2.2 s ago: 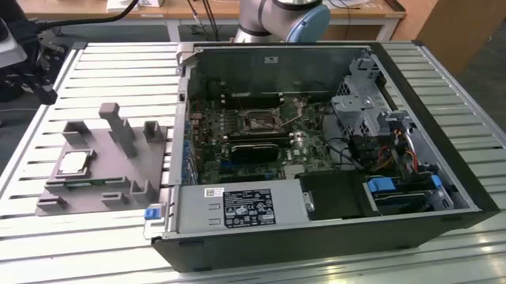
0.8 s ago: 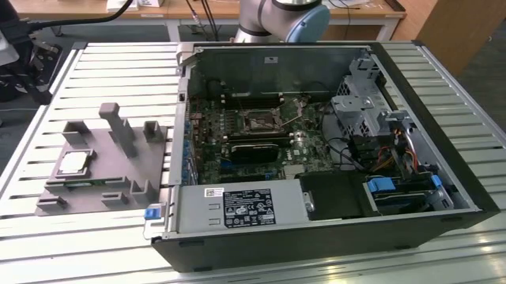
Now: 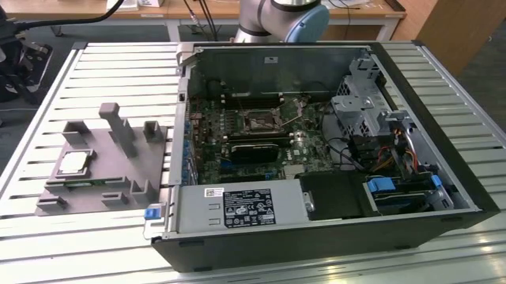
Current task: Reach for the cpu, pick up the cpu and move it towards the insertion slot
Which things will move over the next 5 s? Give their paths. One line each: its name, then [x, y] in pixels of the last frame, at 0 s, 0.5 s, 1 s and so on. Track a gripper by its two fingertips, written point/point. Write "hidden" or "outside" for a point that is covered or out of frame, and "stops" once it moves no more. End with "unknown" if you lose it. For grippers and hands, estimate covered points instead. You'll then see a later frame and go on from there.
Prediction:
gripper: [40, 102]/[40, 102] [46, 103]/[34, 103] [56, 105]/[27, 106] [61, 108]/[26, 109] [64, 112]/[29, 113] [66, 116]/[32, 117] [66, 120]/[33, 122] [66, 125]/[33, 127] [67, 131]/[34, 133] [70, 134]/[33, 136] [72, 138]/[35, 139]

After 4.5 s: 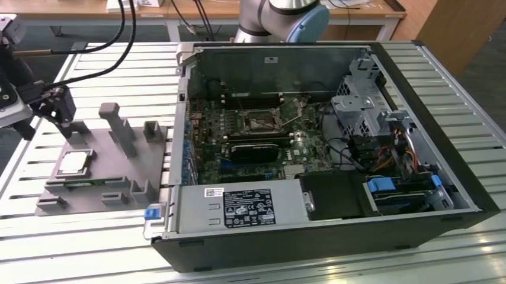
gripper: [70, 134]/[33, 136] [72, 138]/[35, 139] [73, 141]/[37, 143] [74, 145]/[38, 147] [77, 147]/[38, 149] [79, 150]/[41, 151] [82, 151]/[44, 153] [84, 154]/[47, 155] [86, 156]/[49, 158] [88, 158]/[52, 160] [89, 159]/[54, 161]

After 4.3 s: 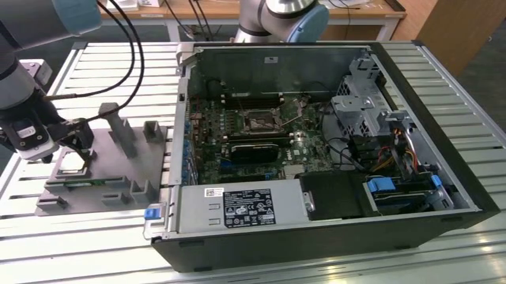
silver cpu chip: [74, 162] [74, 162] [74, 162] [74, 162] [74, 162] [74, 162] [74, 162] [74, 162] [72, 160] [69, 157] [66, 155]
gripper: [87, 157]/[51, 159] [89, 158]/[53, 160] [90, 159]/[54, 161] [90, 160]/[55, 162] [91, 160]/[56, 162] [91, 161]/[58, 163] [89, 161]/[62, 162] [88, 161]/[63, 162] [86, 159]/[61, 160] [84, 156]/[59, 157] [82, 153]/[56, 155]

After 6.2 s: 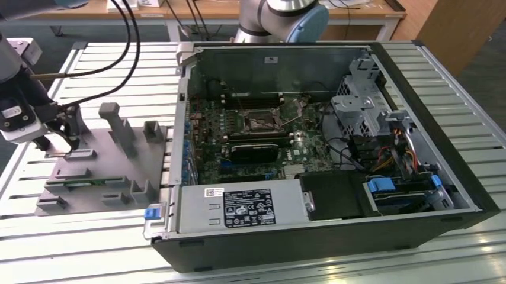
silver cpu chip: [58, 147] [56, 145] [55, 143] [53, 141] [52, 140] [51, 139] [50, 138] [49, 137] [47, 135] [45, 133] [41, 128]
gripper: [76, 145]/[48, 146] [73, 142]/[46, 144] [72, 141]/[44, 142] [71, 140]/[44, 141] [71, 139]/[43, 140] [70, 138]/[42, 139] [69, 137]/[41, 138] [69, 136]/[40, 137] [67, 135]/[39, 136] [66, 133]/[37, 134] [62, 128]/[33, 129]

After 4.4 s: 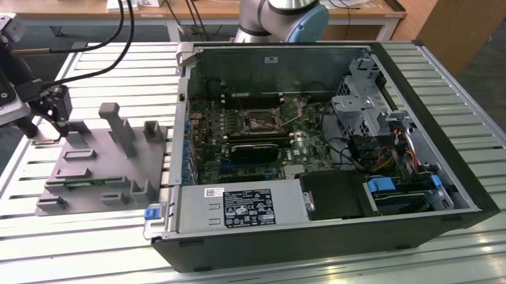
silver cpu chip: [46, 134] [42, 129] [38, 124] [34, 119] [30, 114] [27, 111] [24, 108] [19, 102] [16, 96] [14, 90] [12, 84]
gripper: [66, 133]/[37, 134] [63, 129]/[33, 130] [59, 124]/[29, 125] [56, 120]/[25, 120] [53, 116]/[21, 117] [51, 113]/[18, 113] [48, 109]/[15, 110] [45, 104]/[11, 105] [39, 97]/[5, 97] [34, 89]/outside [28, 80]/outside

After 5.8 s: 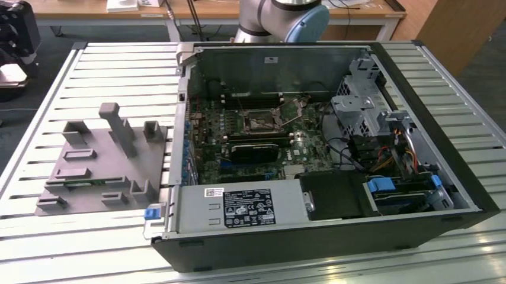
silver cpu chip: [9, 75] [20, 74] [27, 74] [33, 73] [37, 73] [41, 72] [45, 72] [50, 72] [54, 71] [58, 71] [62, 70]
gripper: [37, 77]/[1, 77] [48, 77]/[11, 77] [56, 76]/[20, 76] [61, 76]/[25, 76] [65, 76]/[30, 76] [70, 75]/[35, 75] [74, 75]/[39, 75] [79, 74]/[44, 74] [82, 74]/[48, 74] [87, 74]/[52, 74] [92, 74]/[57, 74]

